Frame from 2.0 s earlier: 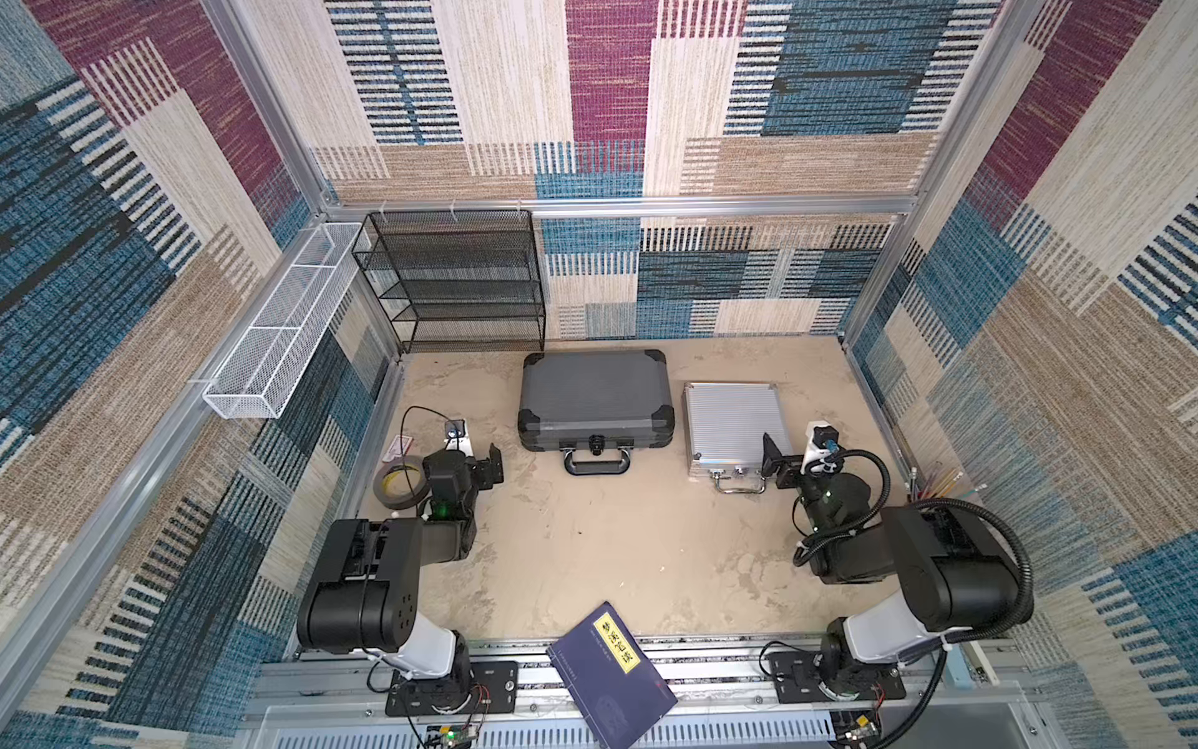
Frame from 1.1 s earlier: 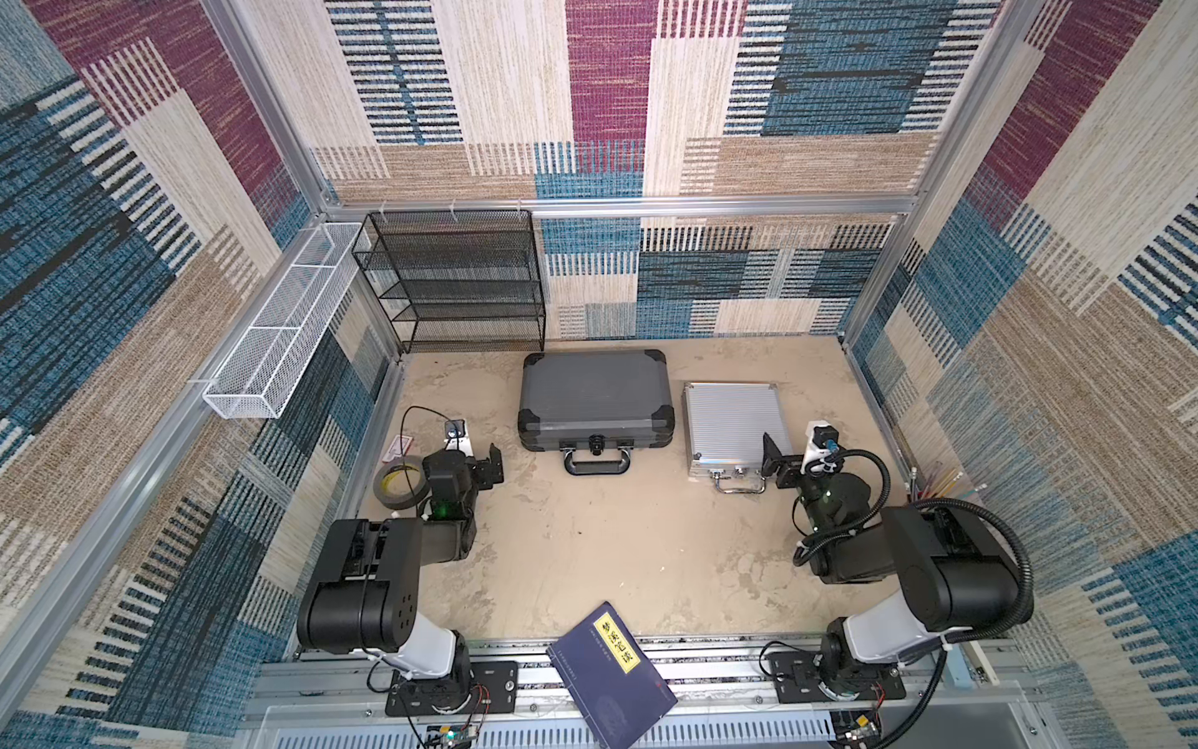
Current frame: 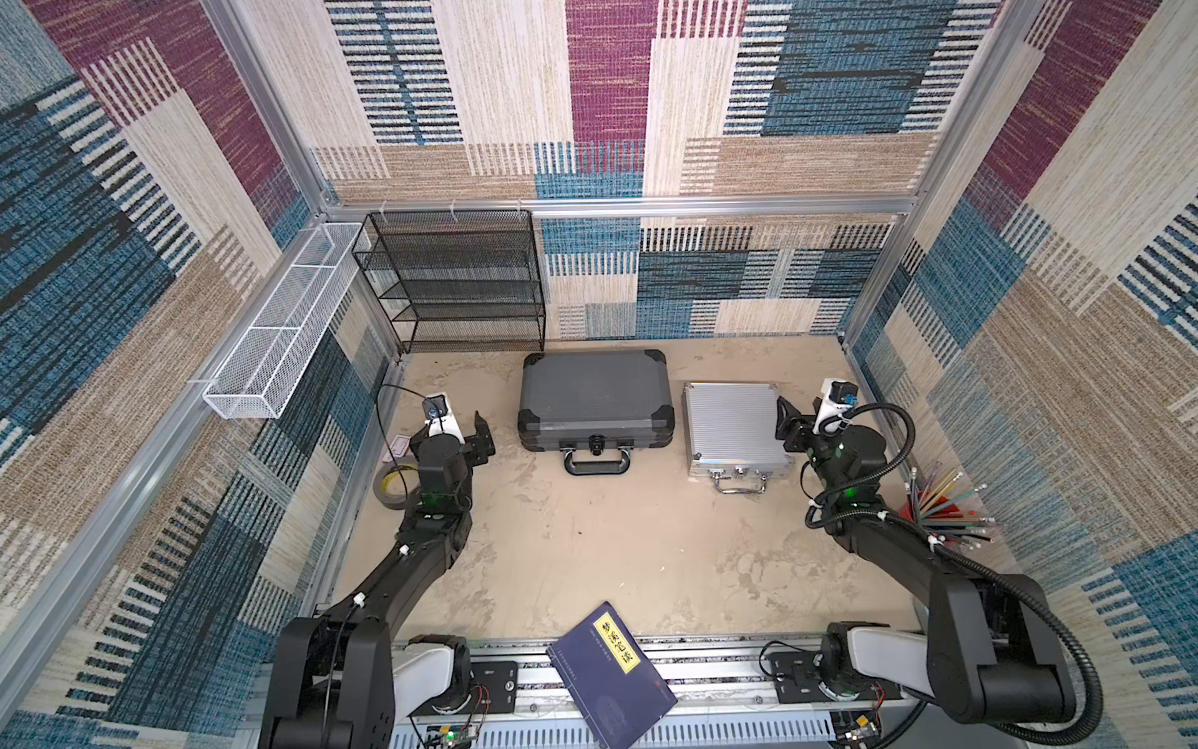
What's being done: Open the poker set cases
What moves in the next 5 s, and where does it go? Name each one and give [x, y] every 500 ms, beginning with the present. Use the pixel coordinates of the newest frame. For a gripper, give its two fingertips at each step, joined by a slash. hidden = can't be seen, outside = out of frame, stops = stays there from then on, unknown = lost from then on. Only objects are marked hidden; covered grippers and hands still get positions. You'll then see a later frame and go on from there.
robot's left gripper: [431, 425]/[475, 415] [488, 395]/[525, 394] [514, 438]/[547, 442] [517, 436]/[549, 441] [517, 437]/[549, 441] [518, 437]/[549, 442] [523, 441]/[552, 445] [549, 450]/[576, 466] [583, 457]/[603, 481] [596, 483]/[610, 513] [587, 466]/[598, 492]
robot's right gripper: [780, 399]/[814, 400] [687, 420]/[709, 418] [632, 445]/[651, 443] [621, 450]/[643, 454] [615, 452]/[635, 455] [609, 454]/[623, 456] [614, 453]/[622, 454] [617, 453]/[623, 454] [627, 467]/[632, 468] stops

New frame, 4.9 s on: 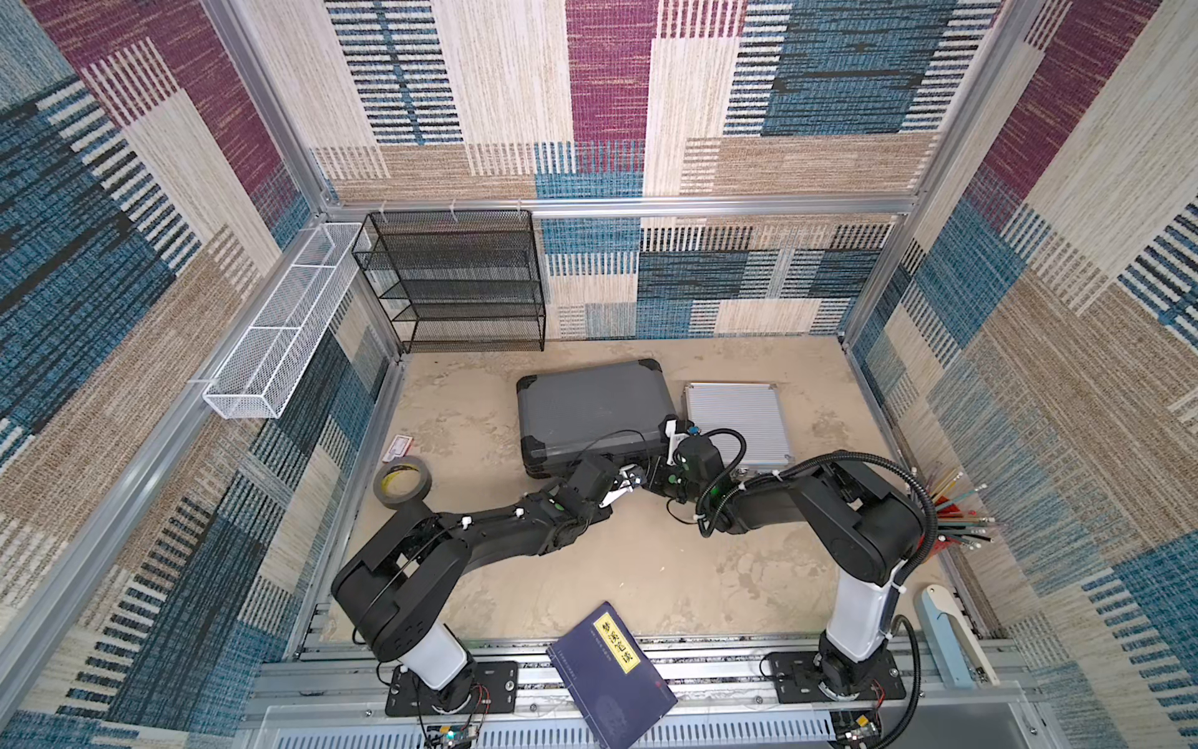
robot's left gripper: [586, 467]/[597, 494] [589, 468]/[596, 488] [591, 471]/[595, 482] [594, 464]/[597, 473] [600, 465]/[603, 473] [608, 461]/[611, 469] [611, 433]/[616, 439] stops
robot's right gripper: [627, 468]/[632, 471] [629, 466]/[634, 470] [631, 472]/[637, 479] [647, 472]/[655, 481] [671, 464]/[680, 473] [675, 468]/[684, 475] [667, 456]/[675, 464] [650, 444]/[656, 456] [635, 440]/[641, 452] [628, 442]/[634, 456] [625, 440]/[630, 454]

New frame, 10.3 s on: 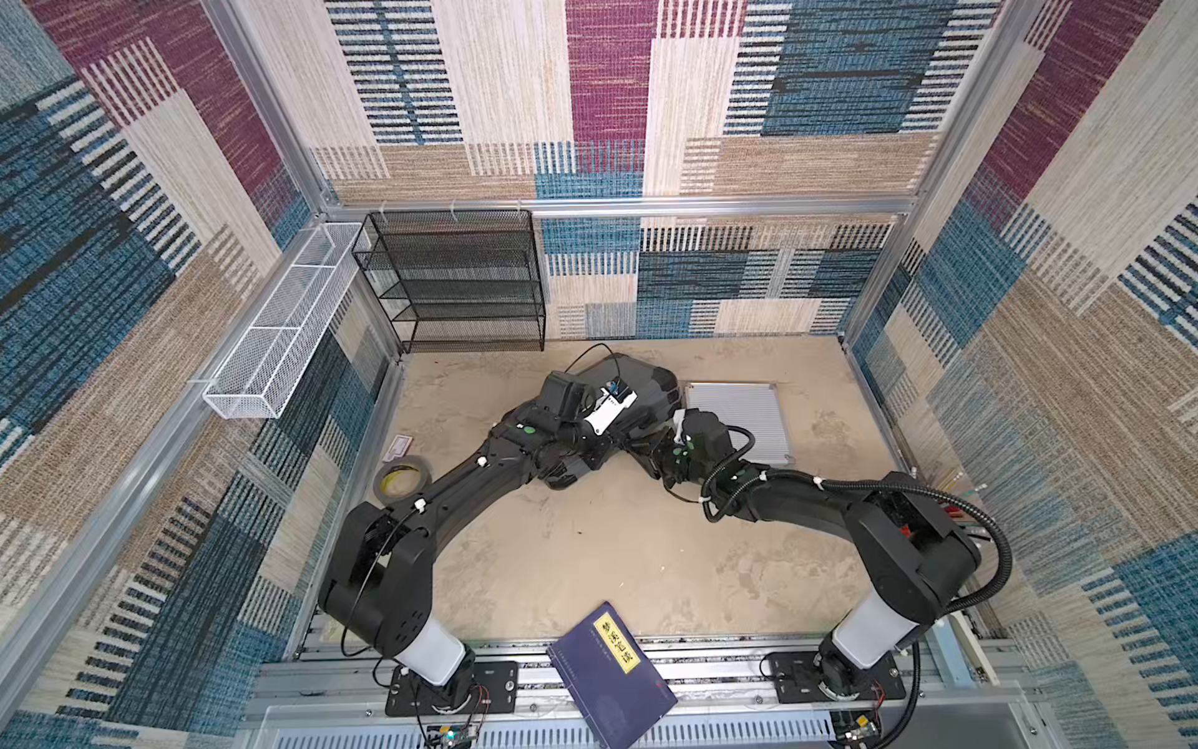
robot's left gripper: [620, 434]/[625, 439] [620, 435]/[625, 441] [619, 446]/[624, 451] [607, 460]/[612, 466] [601, 461]/[605, 467] [603, 469]/[607, 476] [603, 476]/[606, 483] [606, 481]/[610, 492] [615, 483]/[621, 504] [605, 468]/[620, 494] [567, 426]/[586, 434]
robot's right gripper: [626, 443]/[629, 449] [624, 441]/[628, 446] [631, 453]/[640, 465] [661, 439]/[672, 449] [670, 438]/[682, 446] [680, 442]/[692, 450] [695, 448]/[709, 455] [706, 453]/[720, 461] [709, 454]/[724, 463] [679, 416]/[700, 421] [642, 434]/[663, 427]

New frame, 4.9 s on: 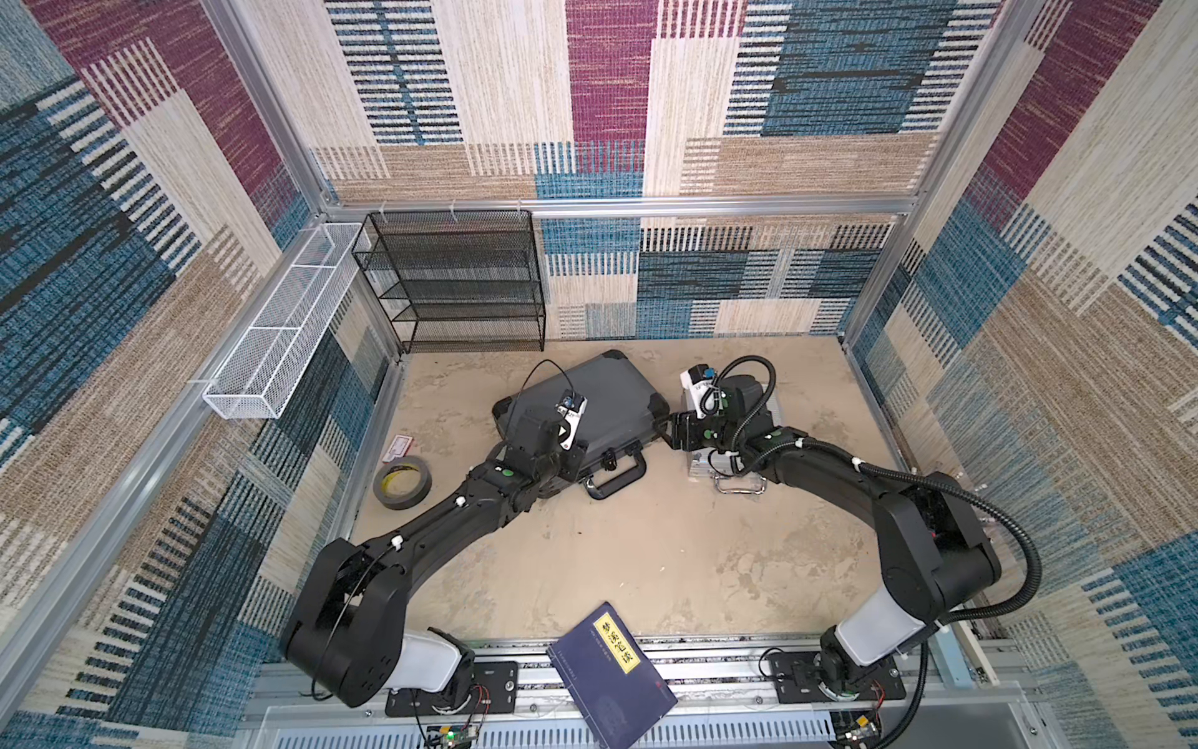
robot's left gripper: [563, 434]/[585, 443] [582, 422]/[598, 428] stops
robot's right gripper: [653, 425]/[675, 421] [615, 458]/[637, 448] [607, 460]/[629, 451] [602, 462]/[623, 453] [607, 461]/[624, 457] [615, 464]/[635, 461] [602, 459]/[626, 452] [600, 461]/[619, 453] [605, 457]/[617, 452] [627, 462]/[639, 459] [623, 467]/[645, 461]

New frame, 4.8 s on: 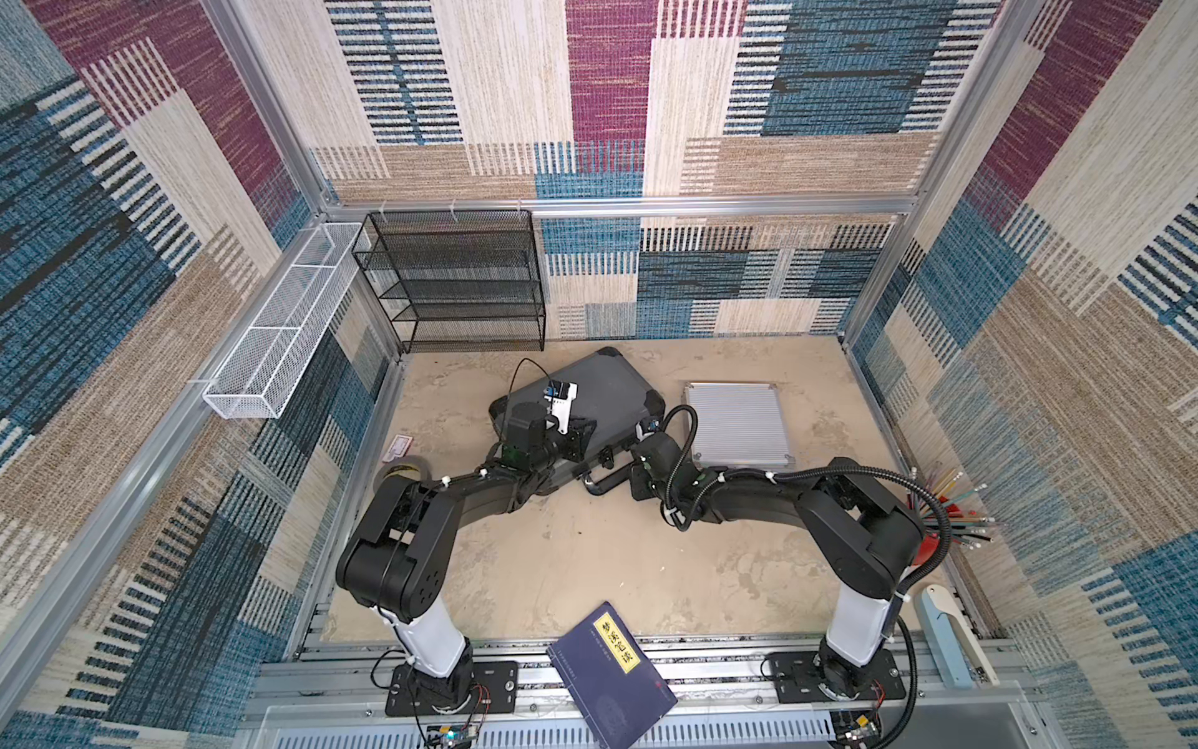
robot's left gripper: [585, 425]/[596, 427] [586, 424]/[596, 426] [586, 424]/[595, 426] [585, 424]/[594, 425] [585, 423]/[594, 425] [585, 423]/[594, 425] [586, 423]/[595, 425] [585, 424]/[595, 426] [566, 416]/[584, 418] [509, 438]/[534, 433] [502, 438]/[522, 425]
robot's right gripper: [630, 470]/[650, 466] [608, 458]/[632, 448] [598, 461]/[622, 450] [602, 461]/[620, 455] [606, 462]/[622, 459] [609, 463]/[626, 461] [617, 471]/[640, 469] [636, 447]/[663, 446] [652, 374]/[682, 370] [642, 361]/[666, 355] [631, 377]/[654, 371]

